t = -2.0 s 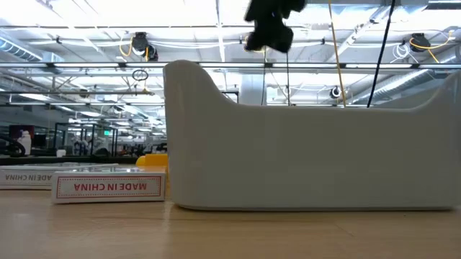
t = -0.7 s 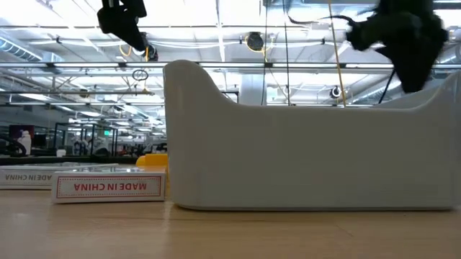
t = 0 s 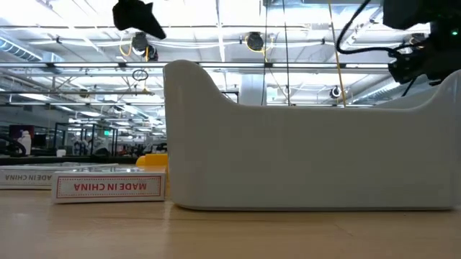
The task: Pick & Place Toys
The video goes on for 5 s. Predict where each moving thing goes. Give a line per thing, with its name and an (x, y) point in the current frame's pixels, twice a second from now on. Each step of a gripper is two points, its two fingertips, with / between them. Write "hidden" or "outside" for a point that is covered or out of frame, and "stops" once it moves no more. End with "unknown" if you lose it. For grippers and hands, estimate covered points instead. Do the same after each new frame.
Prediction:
robot's left gripper: (166, 38)/outside (179, 34)/outside (179, 33)/outside (181, 31)/outside (182, 31)/outside (182, 31)/outside (182, 31)/outside (182, 31)/outside (180, 27)/outside stops
robot's right gripper: outside outside outside outside outside outside (458, 162)/(453, 160) (420, 148)/(420, 147) (408, 137)/(418, 136) (428, 147)/(441, 145) (417, 150)/(432, 149)

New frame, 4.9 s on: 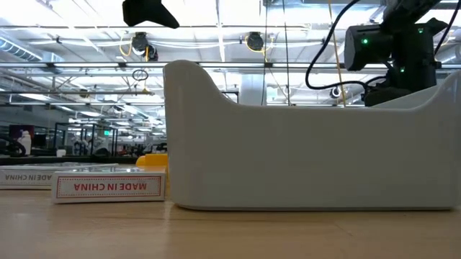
robot's left gripper: (180, 26)/outside (180, 25)/outside (180, 26)/outside (180, 25)/outside (180, 25)/outside (180, 25)/outside (183, 22)/outside outside outside outside outside
robot's right gripper: (417, 150)/(431, 149) (434, 161)/(455, 158) (435, 165)/(458, 163) (420, 170)/(442, 169) (424, 172)/(445, 171) (420, 172)/(433, 172) (331, 117)/(342, 127) (267, 19)/(270, 33) (257, 51)/(261, 61) (266, 105)/(269, 112) (273, 132)/(275, 136)

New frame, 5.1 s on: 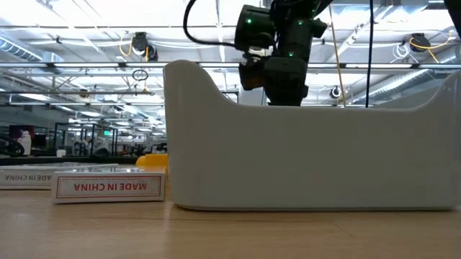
robot's right gripper: (274, 138)/(276, 141) (274, 144)/(276, 147) (275, 144)/(276, 147) (254, 126)/(261, 132) (251, 71)/(261, 81) (317, 74)/(330, 80) (337, 115)/(356, 120) (339, 140)/(360, 145) (330, 146)/(350, 152) (336, 161)/(358, 164) (345, 168)/(364, 169)

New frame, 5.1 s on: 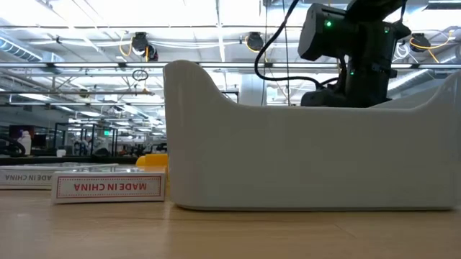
yellow toy block: hidden hidden (318, 66) (284, 33) (249, 0) hidden hidden hidden hidden hidden (276, 75)
robot's left gripper: outside outside outside outside outside outside outside outside outside (245, 9)/outside (271, 68)/(280, 56)
robot's right gripper: (346, 167)/(362, 169) (348, 151)/(361, 153) (301, 39)/(307, 56) outside/(260, 2) outside outside outside outside outside outside (336, 5)/(331, 38)

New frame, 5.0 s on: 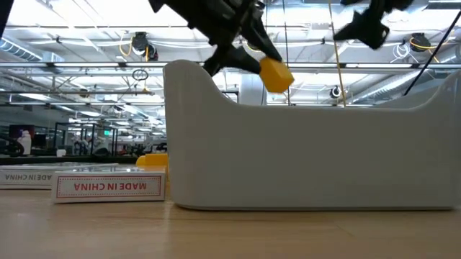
yellow toy block: (276, 75) (274, 102) hidden hidden hidden hidden hidden hidden hidden hidden hidden
robot's left gripper: (271, 68)/(280, 56) (273, 95)/(280, 87) (276, 113)/(283, 107) (276, 125)/(282, 120) (274, 127)/(282, 120) (282, 106)/(297, 83) outside outside outside outside outside
robot's right gripper: (336, 5)/(331, 38) (333, 39)/(333, 73) (323, 57)/(326, 85) (322, 55)/(325, 83) (320, 52)/(323, 80) stops

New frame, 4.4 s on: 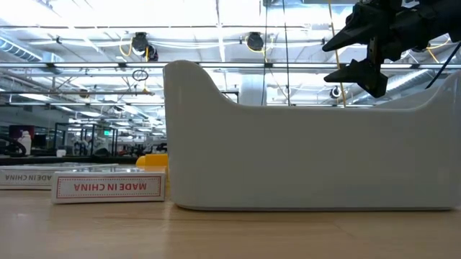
robot's left gripper: outside outside outside outside outside (128, 48)/(138, 31) (64, 123)/(86, 120) (51, 131)/(93, 126) (57, 133)/(114, 126) (41, 150)/(105, 147) (38, 180)/(105, 179)
robot's right gripper: (320, 51)/(323, 79) (320, 51)/(323, 79) (318, 49)/(323, 79) outside/(302, 25) outside outside outside/(287, 12) outside/(292, 17) outside/(298, 20) stops

